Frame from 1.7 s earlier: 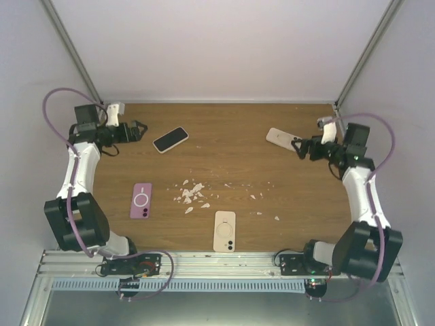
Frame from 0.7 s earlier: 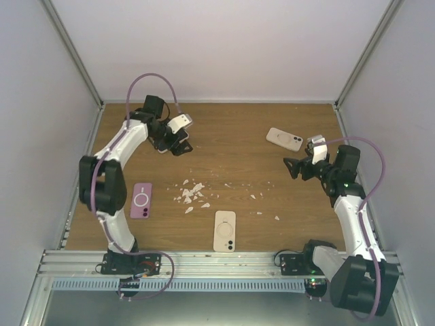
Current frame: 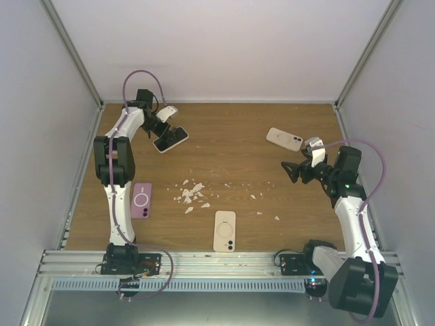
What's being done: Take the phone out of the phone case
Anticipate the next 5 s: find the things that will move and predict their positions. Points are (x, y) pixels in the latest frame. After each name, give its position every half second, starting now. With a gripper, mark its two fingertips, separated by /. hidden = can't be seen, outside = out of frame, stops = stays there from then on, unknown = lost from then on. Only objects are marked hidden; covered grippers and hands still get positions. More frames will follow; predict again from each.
black smartphone: (171, 139) (173, 141) (176, 142) (178, 143) (179, 144) (179, 147) (179, 151) stops
pale pink phone case: (171, 140) (173, 141) (176, 143) (178, 144) (179, 144) (179, 147) (179, 151) stops
robot's left gripper: (165, 128)/(179, 139) (161, 134)/(175, 142) (165, 137)/(177, 146) (171, 142)/(184, 154) (171, 142)/(185, 153) (170, 148)/(183, 156) (174, 142)/(189, 152) (171, 147)/(190, 158) (171, 150)/(189, 161) (169, 148)/(187, 159) (167, 147)/(185, 158)
robot's right gripper: (282, 163)/(301, 151) (283, 164)/(302, 152) (283, 164)/(302, 152) (283, 164)/(302, 152) (285, 160)/(305, 149) (282, 134)/(301, 124) (271, 127)/(288, 125) (270, 132)/(287, 131) (271, 134)/(287, 134) stops

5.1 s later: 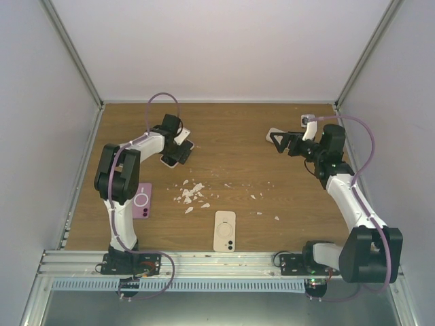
black smartphone: (177, 153) (177, 153) (181, 156) (191, 151) (204, 144) (216, 139) (224, 136) (233, 131) (235, 137) (231, 152) (228, 157)
pale pink phone case: (177, 153) (177, 153) (181, 156) (191, 151) (204, 144) (216, 139) (224, 136) (233, 131) (235, 137) (231, 152) (228, 157)
robot's left gripper: (167, 147)/(185, 158) (169, 148)/(187, 157) (175, 152)/(189, 160) (182, 143)/(198, 151) (201, 137)/(217, 148) (210, 132)/(226, 145) (214, 131)/(230, 144) (207, 126)/(224, 145) (203, 130)/(212, 149) (207, 141)/(209, 155) (222, 152)/(224, 160)
robot's right gripper: (271, 135)/(287, 134) (270, 135)/(286, 134) (254, 126)/(269, 125) (247, 125)/(261, 129) (235, 130)/(246, 134) (232, 131)/(238, 134) (231, 133)/(232, 134) (243, 128)/(244, 129) (249, 127)/(249, 126) (245, 146)/(244, 144) (233, 160)/(233, 158)

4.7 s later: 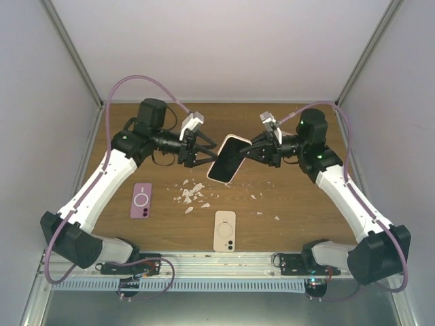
black smartphone: (229, 159) (227, 154) (225, 150) (224, 145) (228, 144) (234, 142) (242, 139) (244, 137) (246, 138) (248, 137) (250, 144)
pale pink phone case: (229, 159) (227, 154) (225, 150) (224, 145) (228, 144) (234, 142) (242, 139) (244, 137) (246, 138) (248, 137) (250, 144)
robot's left gripper: (216, 146)/(217, 158) (223, 154)/(224, 156) (219, 141)/(219, 142) (221, 132)/(221, 133) (220, 134)/(221, 136) (209, 134)/(211, 144) (219, 146)/(221, 158) (222, 149)/(225, 157) (223, 150)/(225, 158) (224, 149)/(226, 157) (216, 144)/(219, 149)
robot's right gripper: (240, 153)/(239, 151) (232, 160)/(232, 158) (231, 159)/(229, 150) (228, 151)/(227, 146) (227, 145)/(227, 144) (244, 134)/(244, 133) (247, 135)/(247, 134) (248, 134)/(248, 133) (251, 136)/(250, 135) (253, 136)/(253, 135) (255, 140)/(254, 139)

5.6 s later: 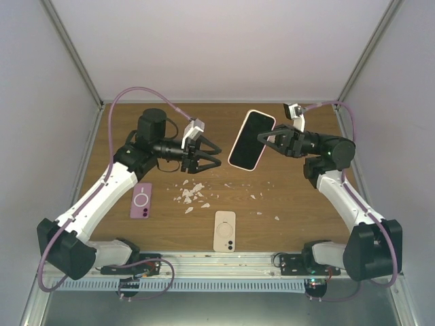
black smartphone: (251, 140) (251, 139) (251, 139) (252, 139) (253, 137) (254, 136) (251, 135) (244, 141) (238, 145) (231, 146) (223, 141)
pale pink phone case: (251, 140) (251, 139) (251, 139) (252, 139) (253, 137) (254, 136) (251, 135) (244, 141) (238, 145) (231, 146) (223, 141)
robot's left gripper: (220, 151)/(220, 163) (225, 151)/(226, 162) (226, 149)/(227, 159) (228, 152)/(227, 162) (228, 148)/(229, 156) (229, 144)/(231, 152) (231, 143)/(234, 149) (233, 149)/(233, 155) (232, 153)/(232, 158) (226, 159)/(226, 160) (218, 151)/(218, 151)
robot's right gripper: (258, 136)/(257, 136) (257, 136)/(256, 135) (257, 136)/(257, 135) (257, 136)/(257, 135) (259, 135)/(258, 134) (260, 132)/(260, 132) (256, 133)/(255, 132) (249, 139)/(248, 138) (241, 143)/(240, 142) (233, 143)/(233, 142) (238, 136)/(239, 133)

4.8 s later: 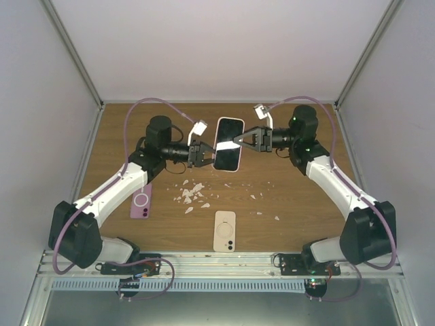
black smartphone: (228, 145) (214, 132) (200, 136) stops
pale pink phone case: (228, 145) (214, 132) (200, 136) stops
robot's left gripper: (223, 156)/(223, 156) (211, 145)/(211, 144) (199, 146)/(200, 145) (198, 149)/(199, 147) (198, 148)/(199, 147) (198, 148)/(199, 146) (198, 147)/(198, 146) (198, 145)/(199, 144) stops
robot's right gripper: (235, 140)/(234, 139) (239, 132)/(245, 124) (221, 136)/(232, 121) (203, 148)/(212, 131) (198, 152)/(205, 136) (197, 153)/(203, 137) (199, 151)/(204, 137) (200, 148)/(203, 137) (199, 148)/(203, 137) (200, 149)/(203, 139) (201, 143)/(202, 141)

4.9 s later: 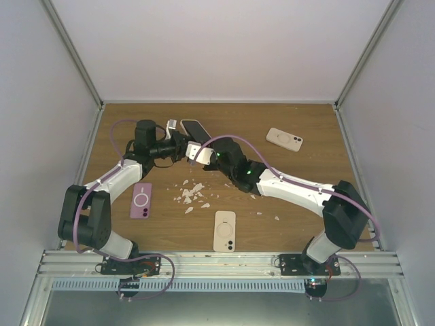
black smartphone: (198, 137) (197, 134) (198, 133) (199, 132) (207, 111) (215, 104) (235, 102) (246, 106) (245, 114) (245, 120) (250, 121)
pale pink phone case: (197, 137) (196, 135) (195, 135) (195, 135) (190, 138) (189, 139) (191, 135) (192, 134) (189, 135) (189, 138) (213, 154)
robot's left gripper: (200, 144)/(200, 143) (200, 142)/(200, 141) (200, 141)/(200, 140) (202, 141)/(202, 140) (195, 149)/(196, 148) (190, 150)/(191, 149) (191, 147)/(192, 146) (192, 146)/(193, 146) (192, 141)/(193, 140) (186, 150)/(187, 150) (211, 167)/(212, 166)
robot's right gripper: (201, 143)/(202, 141) (200, 141)/(201, 137) (202, 137)/(203, 135) (207, 137)/(207, 136) (215, 126)/(216, 124) (225, 114)/(226, 112) (248, 108)/(249, 106) (258, 112)/(259, 111) (258, 120)/(259, 118) (257, 124)/(258, 123) (261, 125)/(262, 124)

